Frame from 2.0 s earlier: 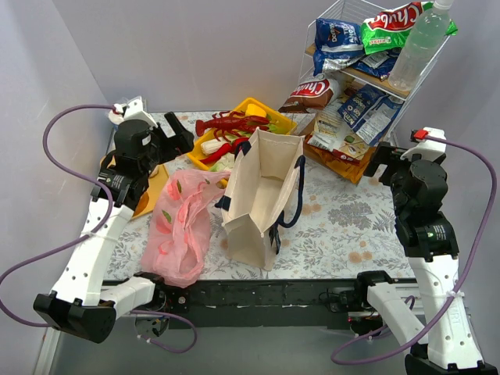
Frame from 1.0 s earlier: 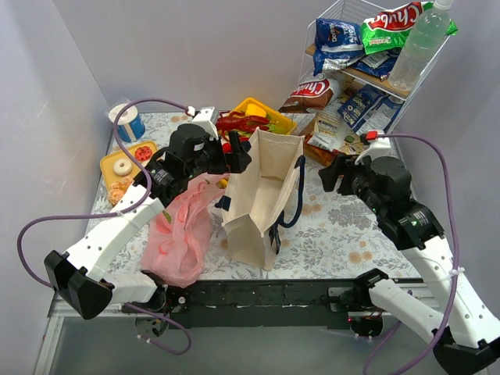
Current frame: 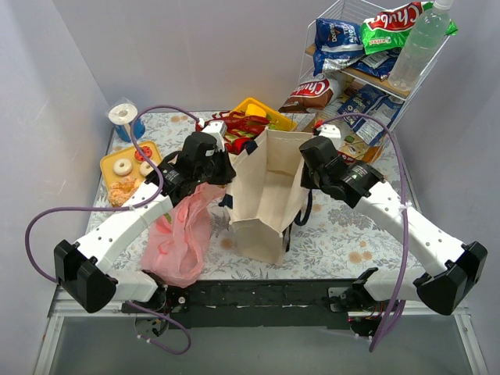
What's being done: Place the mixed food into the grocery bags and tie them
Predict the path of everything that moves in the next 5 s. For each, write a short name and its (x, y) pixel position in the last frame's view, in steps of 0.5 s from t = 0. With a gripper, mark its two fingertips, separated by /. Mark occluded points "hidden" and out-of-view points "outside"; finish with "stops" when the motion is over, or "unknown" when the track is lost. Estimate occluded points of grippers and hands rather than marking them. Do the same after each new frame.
clear plastic bottle: (420, 45) (420, 45) (420, 45) (420, 45) (420, 45) (420, 45) (419, 46) (401, 53) (370, 61) hidden hidden
green chip bag: (402, 27) (402, 27) (402, 27) (402, 27) (402, 27) (402, 27) (398, 35) (391, 46) stops
robot's left gripper: (233, 172)/(234, 172) (219, 187)/(221, 187) (236, 180)/(237, 180) (237, 177)/(239, 177) (237, 176)/(239, 176) (239, 175)/(240, 175) stops
robot's right gripper: (307, 176)/(307, 176) (344, 200)/(344, 200) (326, 144)/(357, 145) (390, 56)/(432, 61) (419, 35)/(461, 37) (410, 35)/(439, 35) (413, 35)/(433, 35) (412, 34)/(434, 33) (297, 92)/(311, 85) (272, 185)/(286, 183) (261, 171)/(288, 166)

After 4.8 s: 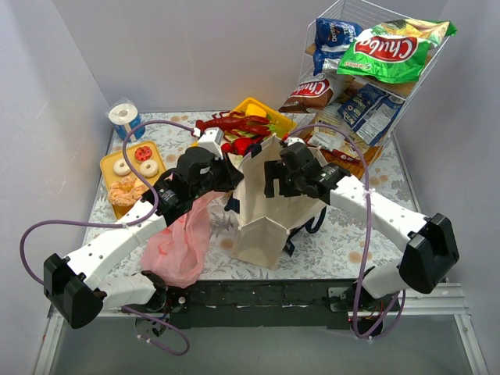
green chip bag: (393, 49) (392, 50) (391, 51) (391, 51) (396, 44) (387, 34) (338, 110) (293, 171) (276, 200) stops
robot's right gripper: (266, 191)/(291, 188) (310, 77)/(349, 74) (393, 44)/(438, 44) (411, 42)/(451, 43) (427, 31)/(427, 31) (428, 2)/(428, 2) (355, 79)/(355, 79) (288, 162)/(288, 162) (273, 182)/(273, 182) (264, 194)/(288, 183) (311, 65)/(346, 57)

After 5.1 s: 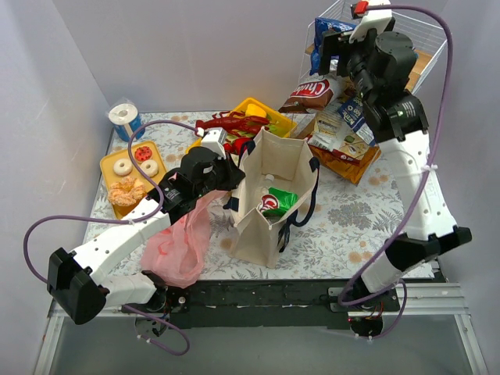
beige canvas tote bag: (270, 197) (271, 198) (271, 200) (271, 200) (271, 200) (270, 198) (270, 199) (270, 199) (269, 199) (280, 204) (304, 214)
green chip bag: (277, 204) (277, 205) (278, 204) (279, 203) (279, 203) (279, 203) (277, 207) (276, 209) (276, 209) (286, 216) (309, 229)
blue chip bag: (356, 49) (356, 49) (355, 45) (374, 35) (357, 44) (267, 163) (266, 183) (266, 194) (270, 194) (286, 198) (312, 211)
robot's left gripper: (243, 173)/(244, 173) (239, 175)/(241, 175) (236, 177)/(238, 177) (236, 177)/(237, 177) (237, 177)/(239, 177) (240, 175)/(242, 175) (241, 175)/(242, 175) (237, 175)/(238, 175) (239, 175)/(240, 175) (247, 176)/(248, 177) (286, 197)/(287, 198)
robot's right gripper: (322, 47)/(358, 39) (337, 48)/(366, 39) (349, 36)/(349, 36) (368, 29)/(368, 29) (365, 16)/(365, 16) (274, 148)/(274, 148) (273, 183)/(273, 183) (259, 199)/(260, 198) (278, 162)/(305, 155) (319, 185)/(330, 184) (346, 194)/(346, 194)

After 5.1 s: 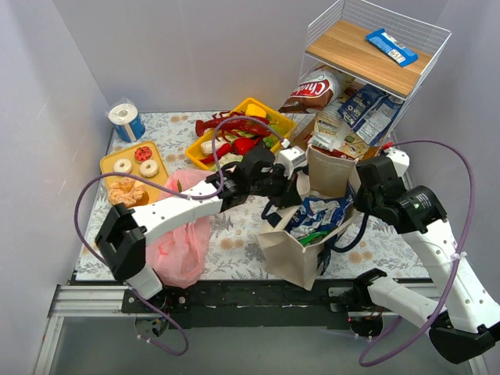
beige canvas tote bag: (310, 217) (336, 215) (347, 211) (352, 213) (355, 216) stops
green chip bag: (315, 233) (336, 230) (344, 228) (350, 230) (356, 232) stops
blue chip bag: (320, 215) (343, 215) (350, 213) (354, 214) (360, 216) stops
pink plastic bag: (181, 227) (181, 227) (181, 227) (181, 227) (181, 227) (181, 227) (186, 225) (206, 219) (221, 213) (235, 212) (248, 213)
robot's left gripper: (301, 202)/(302, 202) (333, 191)/(334, 191) (332, 176)/(348, 189) (270, 164)/(295, 176) (181, 184)/(210, 176) (169, 211)/(190, 203) (186, 214)/(189, 213) (206, 193)/(207, 193) (216, 189)/(217, 188) (212, 189)/(212, 188) (188, 203)/(193, 197)
robot's right gripper: (362, 201)/(362, 201) (386, 200)/(386, 200) (381, 192)/(402, 204) (361, 156)/(386, 160) (251, 169)/(273, 159) (233, 184)/(253, 173) (229, 191)/(249, 180) (231, 200)/(250, 193) (234, 214)/(252, 208) (248, 211)/(248, 211) (294, 206)/(294, 206)

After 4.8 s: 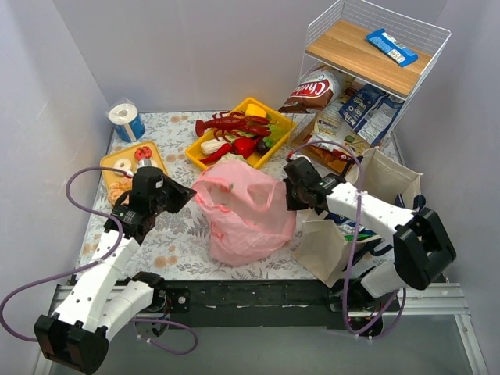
pink plastic bag: (245, 212) (250, 215) (253, 219) (253, 220) (253, 220) (253, 220) (252, 214) stops
orange crumb-topped bread: (129, 197) hidden hidden hidden (130, 196) (135, 188) (192, 145) (231, 181) (253, 209) (247, 209) (248, 216)
robot's left gripper: (194, 191)/(194, 190) (178, 200)/(201, 185) (169, 160)/(197, 152) (129, 177)/(153, 160) (122, 189)/(143, 178) (138, 177)/(141, 176) (193, 136)/(195, 136) (231, 170)/(233, 170) (261, 201)/(263, 201) (247, 209)/(250, 210) (234, 180)/(260, 188)
robot's right gripper: (289, 206)/(289, 206) (287, 198)/(287, 198) (283, 205)/(283, 205) (283, 206)/(283, 206) (283, 205)/(283, 205) (283, 205)/(283, 205) (279, 197)/(279, 197) stops

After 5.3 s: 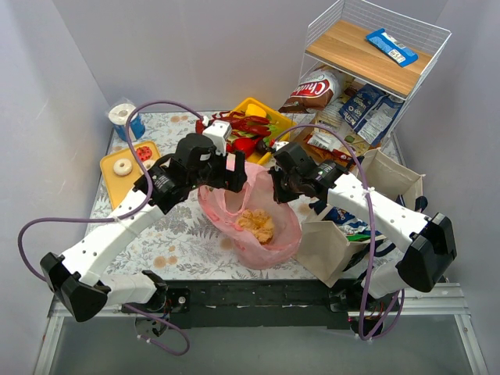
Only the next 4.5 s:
pink plastic bag: (251, 214) (251, 216) (243, 216) (232, 212) stops
orange crumb-topped bread: (255, 226) (255, 226) (250, 226) (243, 221) stops
white donut: (148, 168) (148, 168) (148, 168) (148, 168) hidden (148, 168) (148, 168) (174, 147) (225, 138) (244, 180)
robot's left gripper: (218, 169)/(247, 177) (214, 191)/(233, 197) (212, 194)/(213, 194) (187, 194)/(215, 190) (169, 124)/(199, 118) (124, 167)/(145, 151) (139, 177)/(157, 164) (144, 166)/(155, 158) (234, 132)/(249, 133) (230, 188)/(246, 192)
robot's right gripper: (275, 198)/(275, 198) (275, 199)/(275, 199) (247, 193)/(247, 193) (223, 192)/(234, 187) (235, 182)/(255, 173) (251, 179)/(272, 170) (252, 180)/(273, 172) (251, 180)/(272, 173) (264, 167)/(287, 161) (286, 154)/(311, 151)

